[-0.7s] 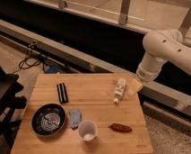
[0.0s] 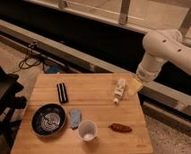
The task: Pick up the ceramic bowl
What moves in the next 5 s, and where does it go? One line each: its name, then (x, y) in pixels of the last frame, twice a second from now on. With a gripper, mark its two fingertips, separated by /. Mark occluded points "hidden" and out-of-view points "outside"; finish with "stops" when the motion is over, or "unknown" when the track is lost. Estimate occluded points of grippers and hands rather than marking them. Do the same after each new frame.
robot's right gripper: (130, 96)/(145, 85) (130, 96)/(145, 85) (130, 96)/(145, 85) (129, 96)/(144, 84) (123, 94)/(139, 83) (118, 93)/(134, 81) (111, 92)/(127, 80) (103, 91)/(119, 78) (92, 90)/(109, 77) (83, 89)/(99, 76) (73, 89)/(90, 76)

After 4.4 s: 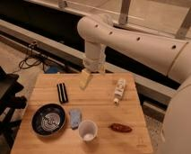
robot's right gripper: (84, 90)/(101, 77) (74, 89)/(91, 76) (65, 89)/(83, 75) (61, 91)/(79, 76) (53, 94)/(71, 79) (49, 100)/(68, 84) (48, 104)/(67, 87) (46, 109)/(65, 92) (45, 108)/(64, 91) (45, 107)/(63, 91) (46, 111)/(63, 96)

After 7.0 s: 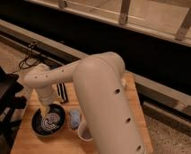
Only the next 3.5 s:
black ceramic bowl: (49, 120) (49, 120) (49, 120) (48, 121) (46, 123) (46, 123) (46, 121) (45, 120)
robot's right gripper: (45, 118)/(61, 103) (49, 118)/(65, 104) (52, 122)/(67, 109) (55, 119)/(64, 111) (58, 115)/(61, 112) (57, 112)/(60, 109) (56, 109)/(59, 107) (55, 108)/(59, 105)

